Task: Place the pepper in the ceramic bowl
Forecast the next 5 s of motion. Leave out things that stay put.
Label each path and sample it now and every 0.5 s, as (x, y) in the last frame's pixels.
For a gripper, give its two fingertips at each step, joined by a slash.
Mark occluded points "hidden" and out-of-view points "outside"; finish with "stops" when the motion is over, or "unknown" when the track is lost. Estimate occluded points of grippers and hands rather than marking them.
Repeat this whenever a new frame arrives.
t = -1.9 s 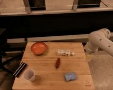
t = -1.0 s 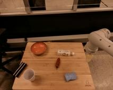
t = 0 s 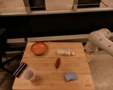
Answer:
robot's right gripper: (87, 65)/(84, 53) (82, 66)/(78, 53) (77, 66)/(72, 54) (72, 67)/(67, 55) (69, 68)/(63, 56) (68, 68)/(61, 57) (66, 69)/(58, 59) (64, 69)/(56, 60) (64, 70)/(55, 62) (64, 71)/(55, 63) (63, 72)/(54, 64)

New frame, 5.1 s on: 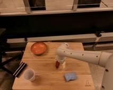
red pepper: (58, 63) (58, 63) (58, 63) (58, 63) (58, 63) (57, 61) (56, 59) (55, 56) (54, 54) (52, 52) (49, 50)
robot's right gripper: (63, 72)/(54, 65) (62, 73)/(54, 65) (62, 73)/(53, 66) (59, 72)/(54, 68) (57, 70)/(56, 69) (56, 67)/(55, 67) (54, 65)/(52, 64) (53, 63)/(52, 62) (52, 60)/(51, 60) (50, 59)/(49, 58) (47, 56)/(46, 55)

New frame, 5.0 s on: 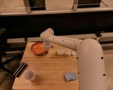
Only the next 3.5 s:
red pepper: (49, 50) (48, 47) (46, 47) (45, 46) (44, 46) (44, 46) (44, 46) (43, 48)
robot's right gripper: (47, 56)/(46, 55) (46, 54)/(45, 54) (44, 53)/(43, 53) (44, 52)/(43, 52) (43, 52)/(42, 52) (45, 54)/(39, 50) (46, 54)/(38, 49) (46, 55)/(38, 49)

